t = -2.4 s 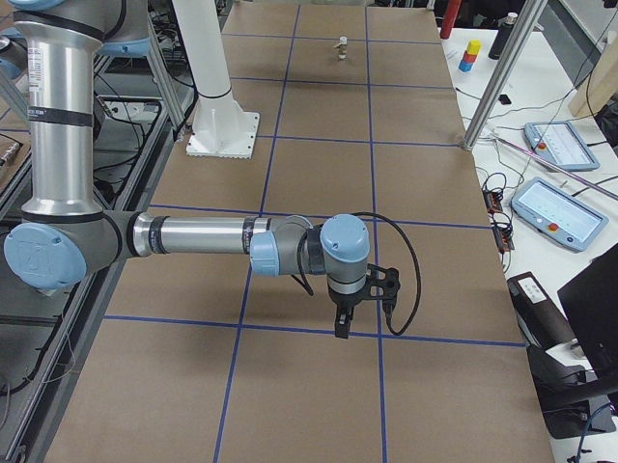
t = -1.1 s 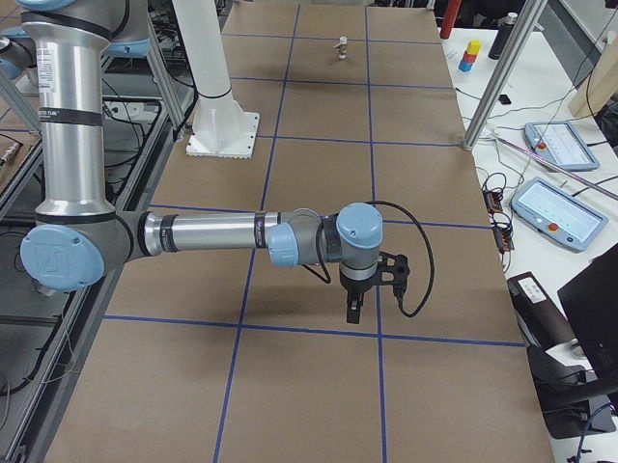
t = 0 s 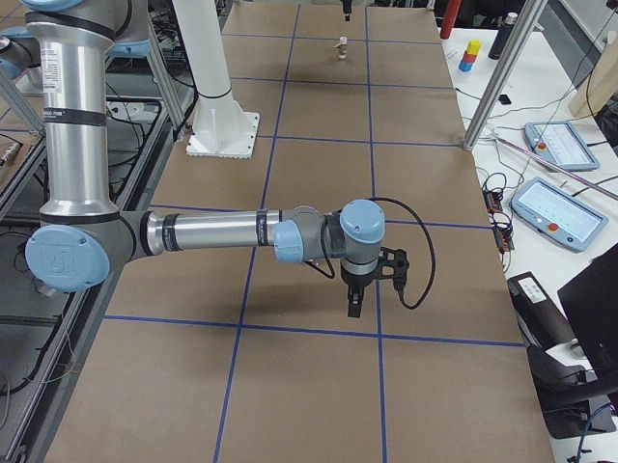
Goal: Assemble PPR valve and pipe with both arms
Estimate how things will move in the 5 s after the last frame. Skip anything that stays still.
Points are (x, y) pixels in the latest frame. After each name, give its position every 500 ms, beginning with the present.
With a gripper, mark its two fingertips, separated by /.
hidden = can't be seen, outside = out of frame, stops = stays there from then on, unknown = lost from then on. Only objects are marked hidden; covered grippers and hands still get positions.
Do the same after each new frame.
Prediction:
white and brass PPR valve: (342, 47) (342, 47) (342, 47) (342, 47) (342, 47) (342, 48) (344, 49) (346, 51) (342, 70) (337, 94) (336, 113)
robot's left gripper: (348, 15)/(346, 23) (345, 29)/(343, 38) (345, 38)/(342, 47) (345, 40)/(341, 49) (343, 42)/(340, 51) (342, 44)/(339, 52) (341, 46)/(339, 51) (344, 48)/(343, 52) (343, 69)/(343, 74) (334, 91)/(335, 97) (334, 112)/(336, 118)

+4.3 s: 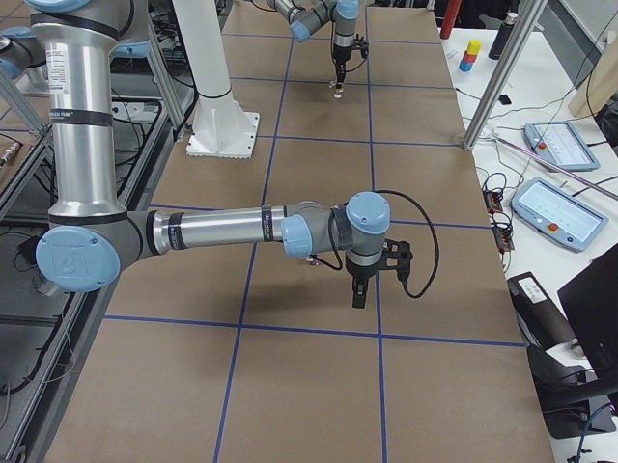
white and brass PPR valve: (338, 87) (335, 108) (338, 122) (340, 131) stops
robot's left gripper: (336, 84)/(337, 90) (333, 105)/(335, 111) (337, 123)/(339, 130) (337, 128)/(339, 135) (337, 128)/(339, 135) (336, 123)/(339, 136) (338, 114)/(341, 126) (333, 89)/(334, 99) (330, 77)/(326, 87) stops
robot's right gripper: (360, 272)/(358, 303) (360, 272)/(358, 303) (360, 272)/(358, 303) (360, 272)/(358, 303) (360, 272)/(358, 303) (360, 272)/(358, 303) (361, 272)/(359, 303) (361, 269)/(360, 300) (357, 245)/(353, 274) (347, 235)/(341, 261) (327, 236)/(324, 260)

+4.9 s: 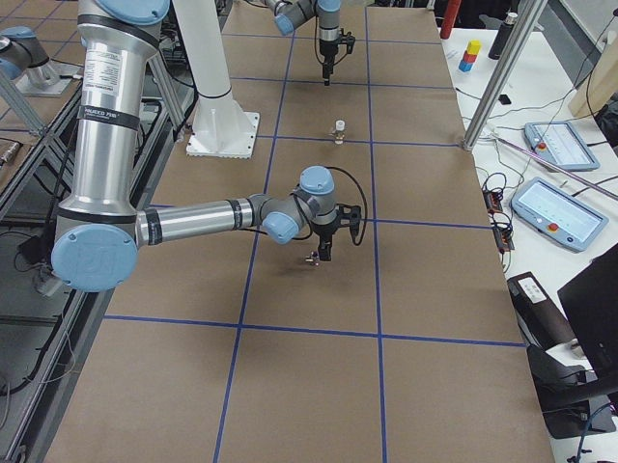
small chrome pipe fitting: (313, 258) (313, 258) (313, 258) (313, 258) (317, 251) (324, 235) (344, 186) (347, 155) (344, 131) (341, 109) (340, 112)
robot's left gripper: (329, 76)/(326, 87) (329, 77)/(326, 87) (329, 77)/(326, 88) (329, 77)/(325, 88) (329, 77)/(326, 87) (329, 76)/(325, 87) (329, 75)/(325, 85) (332, 63)/(327, 74) (334, 57)/(329, 68) stops
robot's right gripper: (332, 235)/(329, 259) (318, 240)/(317, 263) (317, 244)/(316, 265) (317, 251)/(316, 260) (317, 250)/(317, 257) (326, 231)/(326, 238) (352, 177)/(351, 183) (352, 131)/(350, 137) (345, 112)/(343, 117) (347, 103)/(344, 106) (346, 104)/(343, 108)

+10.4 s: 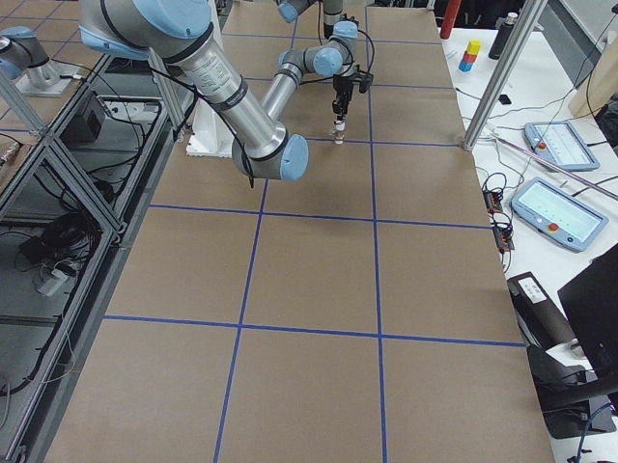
robot's left gripper: (334, 57)/(329, 69) (334, 57)/(329, 69) (335, 56)/(330, 67) (343, 39)/(338, 50) (355, 10)/(347, 21) outside/(348, 3) outside stops
robot's right gripper: (344, 115)/(340, 121) (345, 113)/(339, 121) (360, 106)/(352, 120) (375, 145)/(373, 162) (377, 199)/(380, 219) (368, 242)/(375, 267) (356, 269)/(362, 299) stops

